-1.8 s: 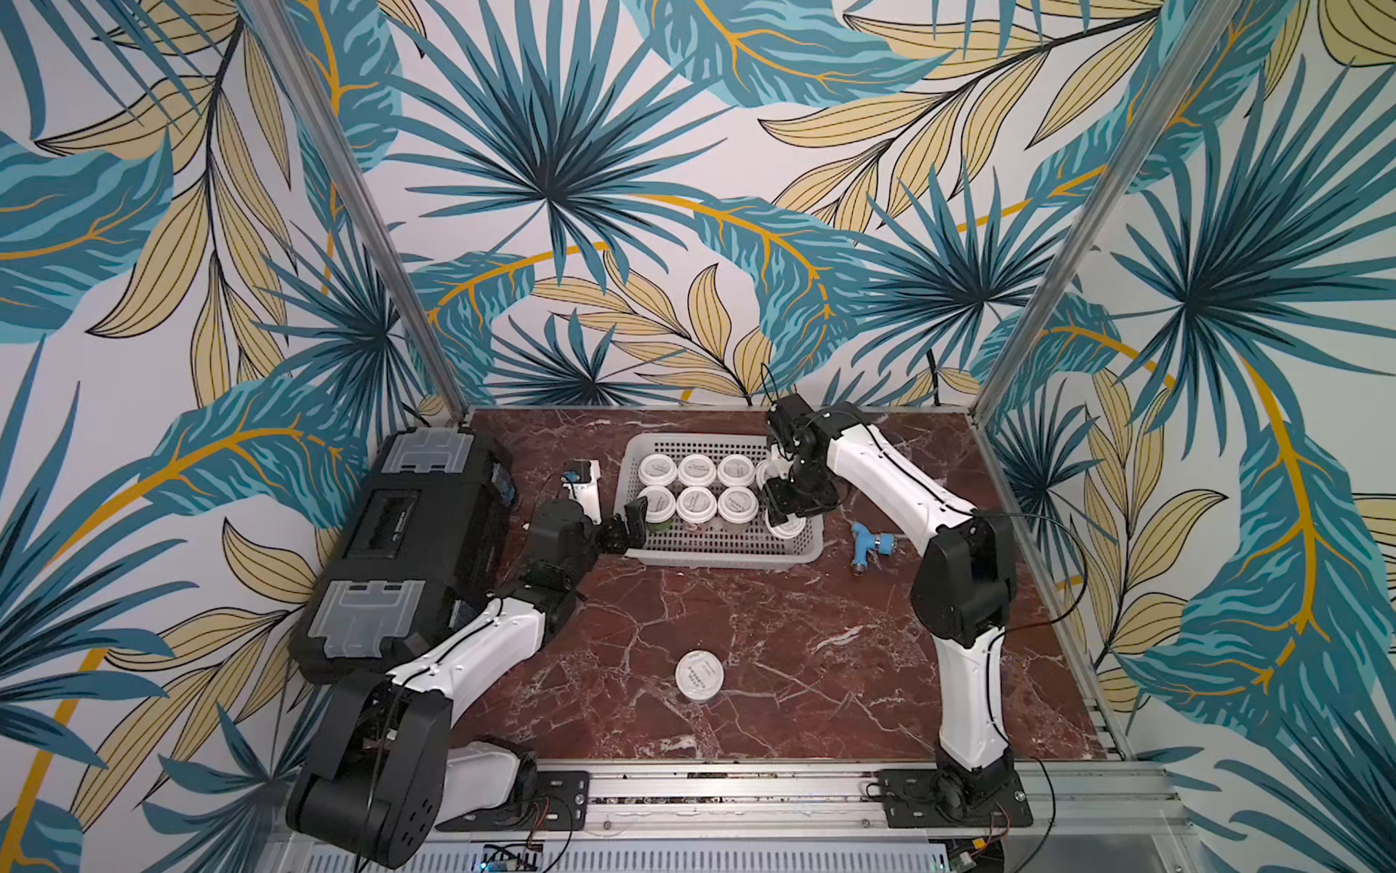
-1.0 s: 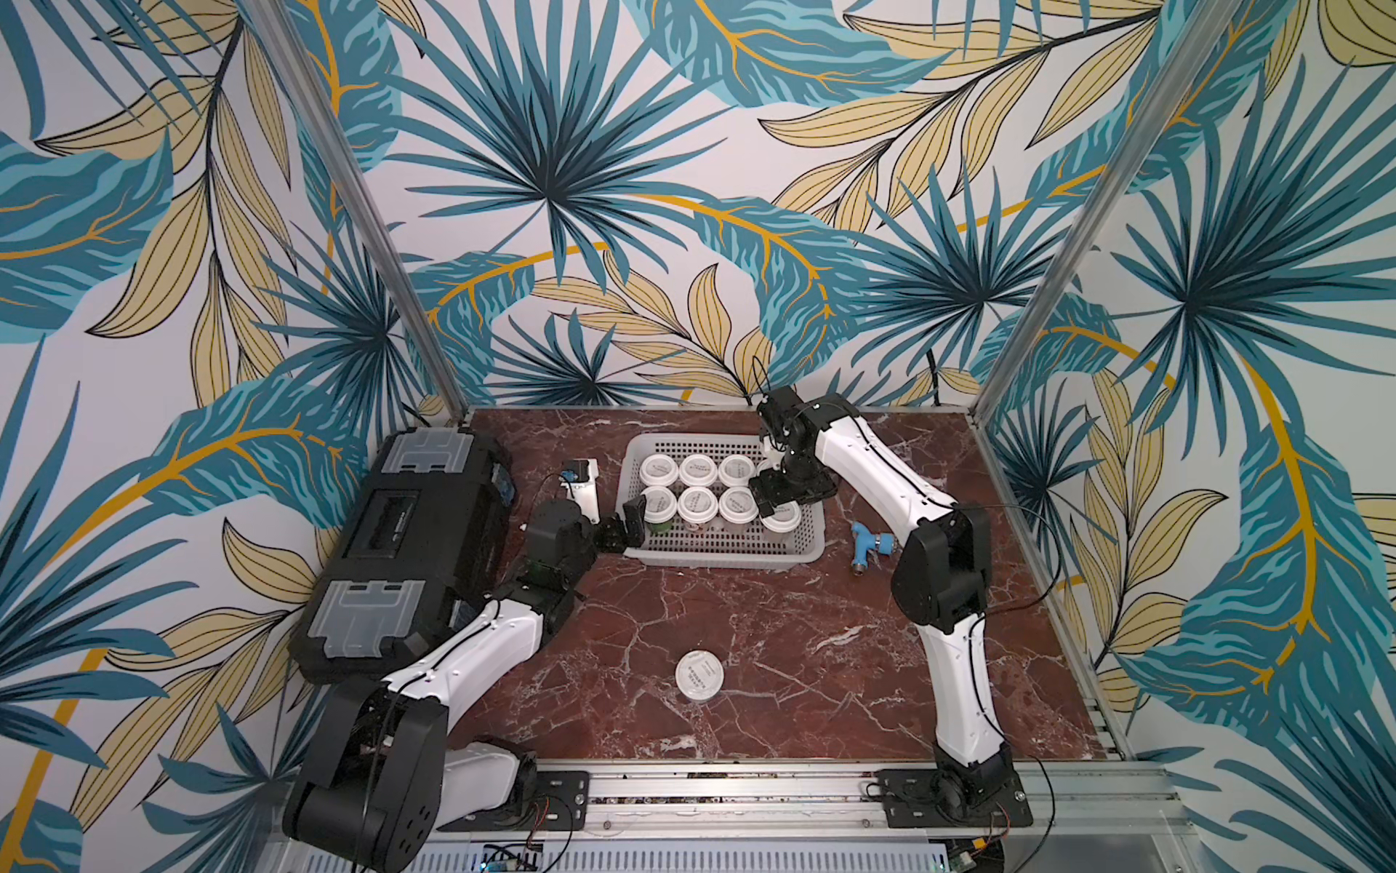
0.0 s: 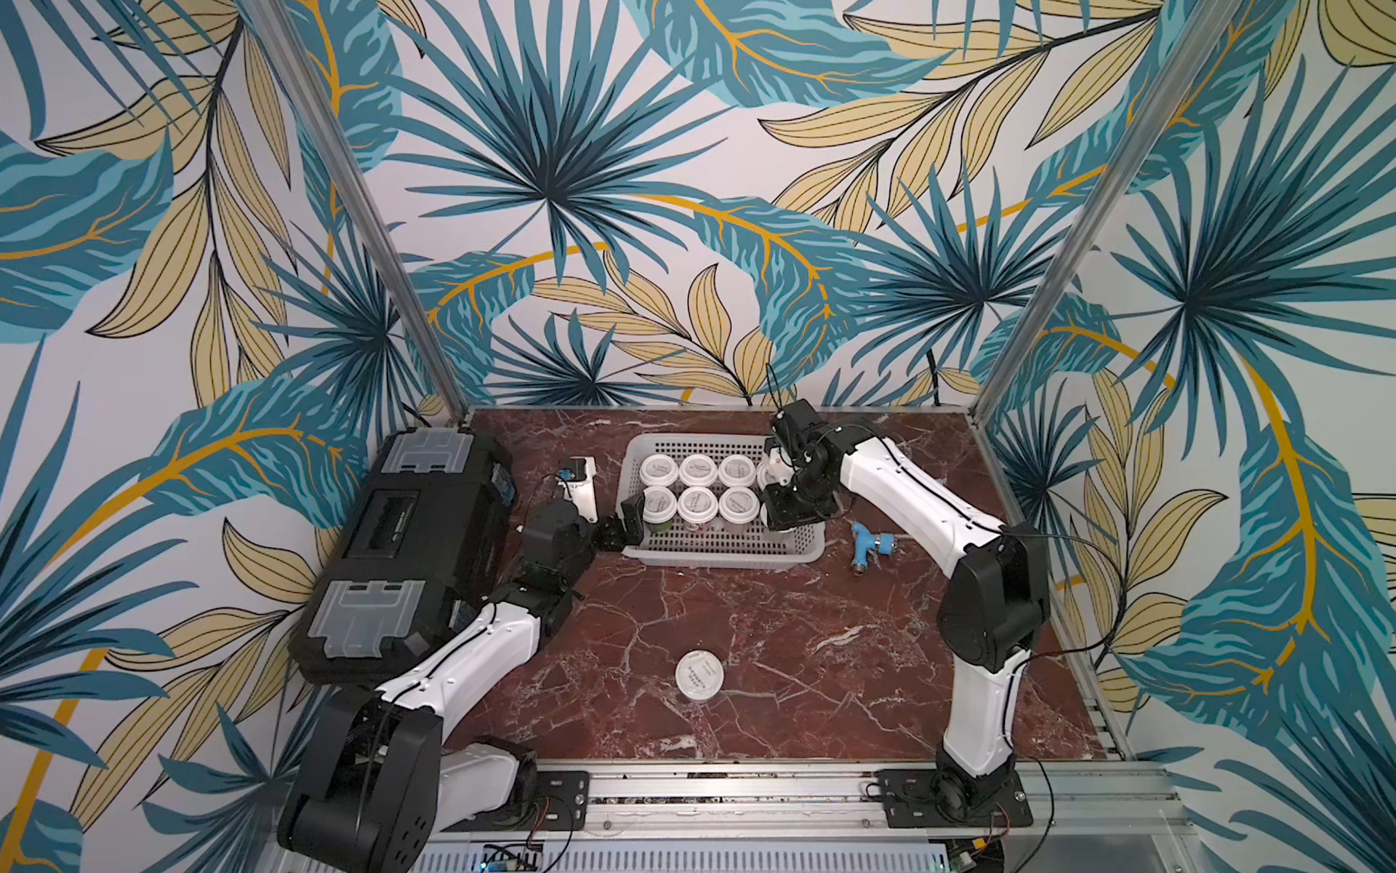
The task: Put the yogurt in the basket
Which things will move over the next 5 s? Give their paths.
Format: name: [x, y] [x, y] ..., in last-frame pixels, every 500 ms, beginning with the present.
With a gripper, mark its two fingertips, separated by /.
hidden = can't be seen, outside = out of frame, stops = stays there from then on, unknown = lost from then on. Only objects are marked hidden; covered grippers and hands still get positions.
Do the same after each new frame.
robot's left gripper: [589, 494]/[641, 496] [587, 492]/[640, 494] [582, 492]/[639, 503] [623, 568]/[674, 593] [683, 621]/[728, 662] [693, 636]/[737, 673] [686, 644]/[729, 678] [680, 655]/[719, 685] stops
robot's right gripper: [770, 528]/[793, 522] [765, 529]/[787, 525] [768, 503]/[811, 495] [796, 521]/[837, 516] [826, 516]/[871, 512] [822, 514]/[866, 513] stops

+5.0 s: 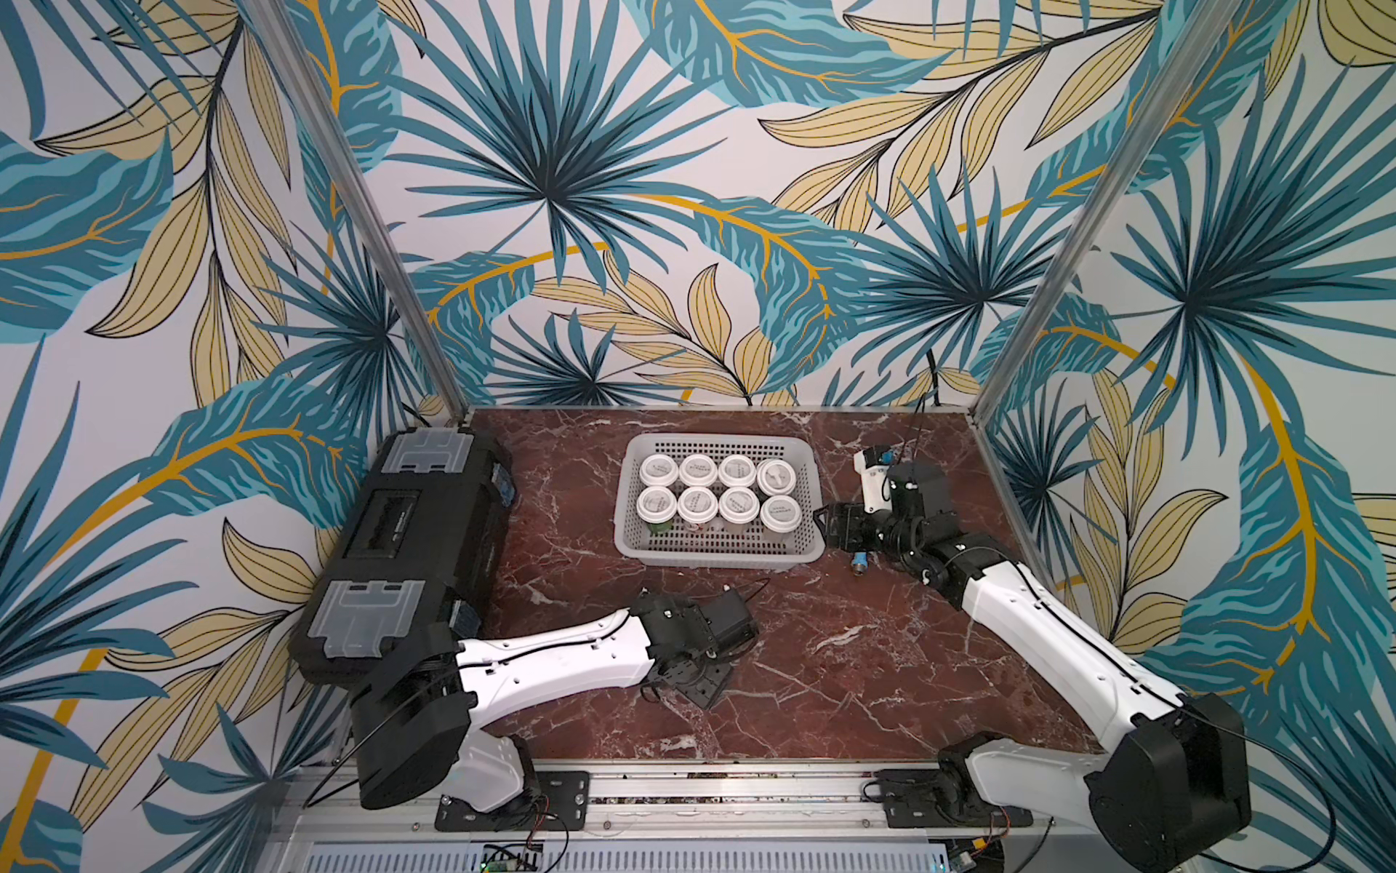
robot's left gripper: [682, 663]/[713, 687] [675, 613]/[707, 636] [679, 535]/[711, 555] [698, 517]/[727, 536] [706, 523]/[734, 541] [707, 527]/[734, 545] [707, 530]/[733, 548] [702, 528]/[731, 548] [700, 521]/[740, 547] [705, 503]/[747, 530] [688, 497]/[736, 522]

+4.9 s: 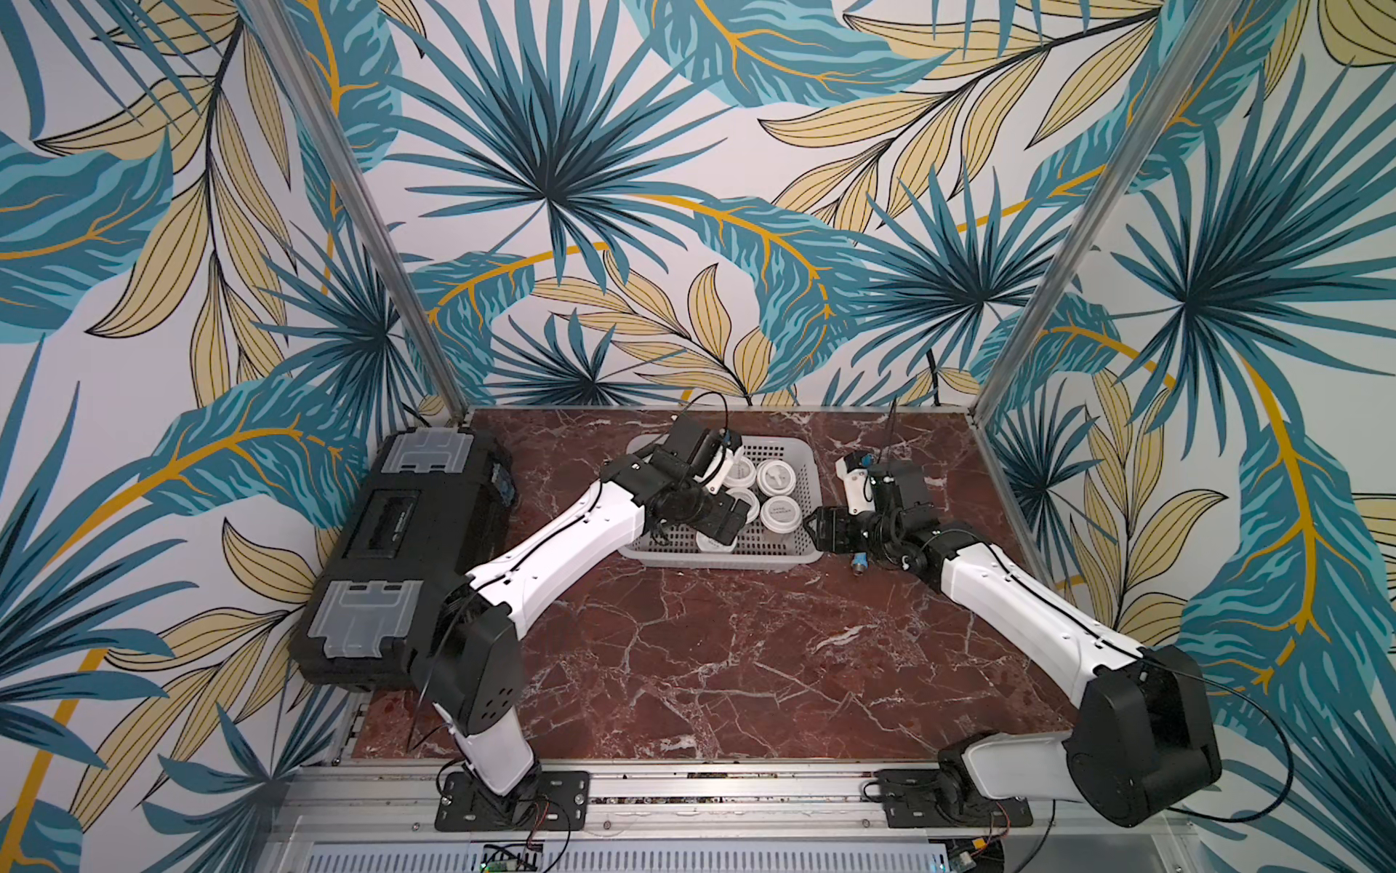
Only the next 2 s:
robot's left gripper: [698, 498]/[743, 523] [600, 495]/[660, 513] [542, 516]/[600, 522] [527, 521]/[582, 524] [532, 518]/[586, 522]
robot's right gripper: [804, 523]/[839, 523] [809, 515]/[858, 509] [849, 513]/[909, 505] [864, 544]/[919, 539] [876, 520]/[930, 523]

